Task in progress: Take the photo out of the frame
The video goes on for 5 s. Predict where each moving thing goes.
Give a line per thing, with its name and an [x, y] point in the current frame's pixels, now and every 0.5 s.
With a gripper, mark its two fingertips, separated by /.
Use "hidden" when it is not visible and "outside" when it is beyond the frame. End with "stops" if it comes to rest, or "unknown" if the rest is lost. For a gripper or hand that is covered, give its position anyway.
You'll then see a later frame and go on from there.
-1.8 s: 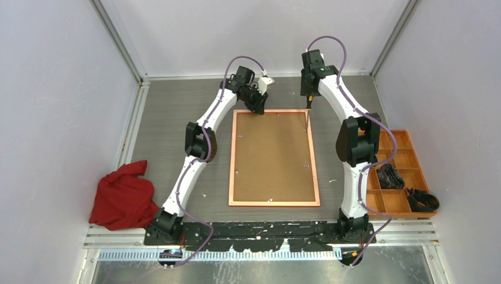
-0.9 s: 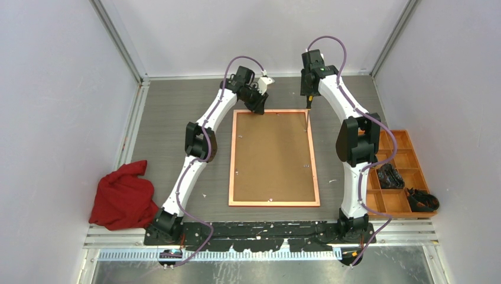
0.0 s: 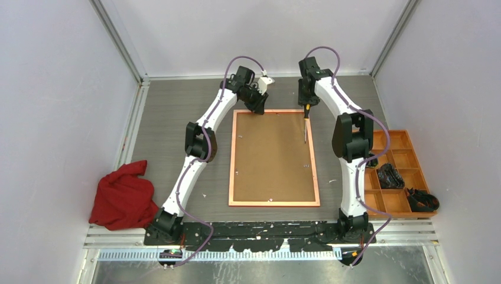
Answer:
black and yellow screwdriver: [306, 120] [305, 118] [308, 108] [308, 110] stops
robot's right gripper: [303, 105]/[310, 105] [302, 104]/[309, 104] [306, 89]/[313, 89] [304, 96]/[311, 97] [306, 96]/[313, 96] [307, 92]/[314, 92] [307, 95]/[314, 95] stops

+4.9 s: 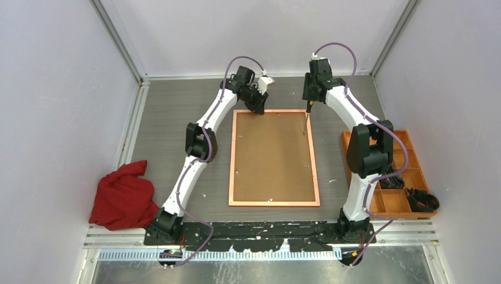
black and yellow screwdriver: [308, 114] [306, 115] [307, 115] [302, 113] [295, 109] [302, 107] [304, 107] [295, 111] [294, 118] [289, 126] [281, 139]
robot's left gripper: [261, 110]/[263, 112] [261, 110]/[263, 112] [261, 110]/[263, 112] [261, 110]/[263, 112] [261, 110]/[263, 112] [252, 105]/[263, 114] [245, 100]/[257, 110] [275, 123]/[277, 135] [285, 136]/[286, 141] [279, 143]/[279, 144] [264, 154]/[264, 154]
robot's right gripper: [306, 97]/[313, 98] [303, 98]/[310, 99] [305, 98]/[312, 98] [299, 96]/[306, 96] [292, 91]/[299, 91] [300, 91]/[307, 93] [307, 86]/[312, 88] [299, 85]/[303, 86] [298, 90]/[301, 90] [296, 104]/[305, 99] [290, 128]/[298, 118]

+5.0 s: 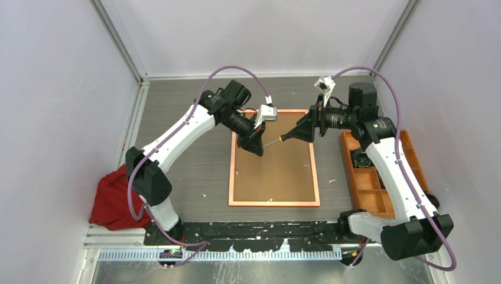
black and yellow screwdriver: [280, 140] [279, 140] [279, 140] [276, 140] [282, 124] [288, 112] [292, 109] [296, 105] [297, 109] [298, 116] [301, 122]
robot's left gripper: [263, 153]/[263, 154] [261, 153]/[261, 154] [261, 153]/[261, 154] [252, 127]/[256, 138] [229, 114]/[244, 120] [227, 126]/[242, 127] [228, 125]/[240, 125] [233, 125]/[238, 125] [234, 124]/[238, 125] [237, 122]/[240, 123] [239, 124]/[242, 125]
robot's right gripper: [288, 134]/[296, 123] [283, 143]/[289, 133] [286, 140]/[288, 136] [285, 139]/[288, 134] [289, 124]/[294, 119] [294, 109]/[300, 104] [298, 106]/[304, 102] [300, 107]/[305, 103] [303, 111]/[308, 107] [304, 115]/[308, 111] [310, 125]/[314, 120]

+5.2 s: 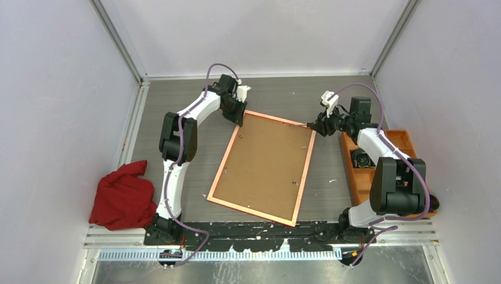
robot's left gripper: [239, 124]/[242, 125] [240, 124]/[243, 125] [240, 124]/[243, 125] [240, 124]/[243, 125] [240, 124]/[243, 125] [240, 124]/[243, 125] [240, 124]/[243, 125] [240, 124]/[243, 125] [240, 123]/[248, 126] [227, 125]/[239, 131] [222, 143]/[232, 148]

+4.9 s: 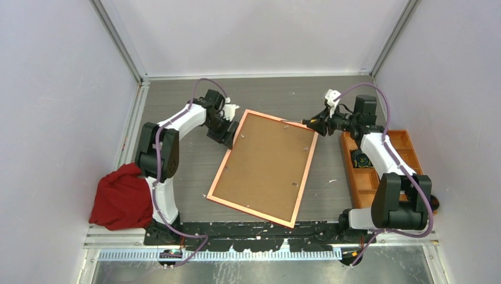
wooden picture frame: [266, 165] [266, 165] [266, 162] [262, 149] [260, 144] [260, 144] [260, 144] [260, 143] [263, 141] [265, 142] [268, 147]
robot's left gripper: [222, 143]/[232, 147] [226, 147]/[234, 151] [230, 144]/[234, 146] [233, 117]/[238, 121] [218, 114]/[231, 122] [198, 145]/[212, 147] [199, 153]/[213, 155] [199, 156]/[211, 157] [201, 147]/[212, 148] [207, 131]/[214, 133] [214, 127]/[220, 130]

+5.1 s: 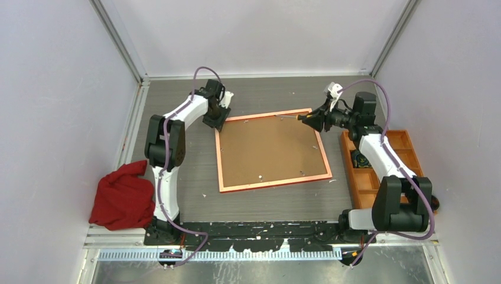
black and yellow screwdriver: [297, 117] [259, 130] [246, 136] [241, 138] [242, 144] [241, 149] [240, 149] [239, 149] [238, 148] [239, 144] [240, 139]
robot's right gripper: [303, 120]/[306, 115] [260, 135]/[264, 129] [250, 137]/[255, 133] [244, 138]/[250, 137] [244, 143]/[249, 142] [244, 149]/[250, 150] [243, 150]/[249, 151] [241, 149]/[247, 150] [241, 147]/[247, 148] [241, 146]/[247, 147] [243, 142]/[248, 142]

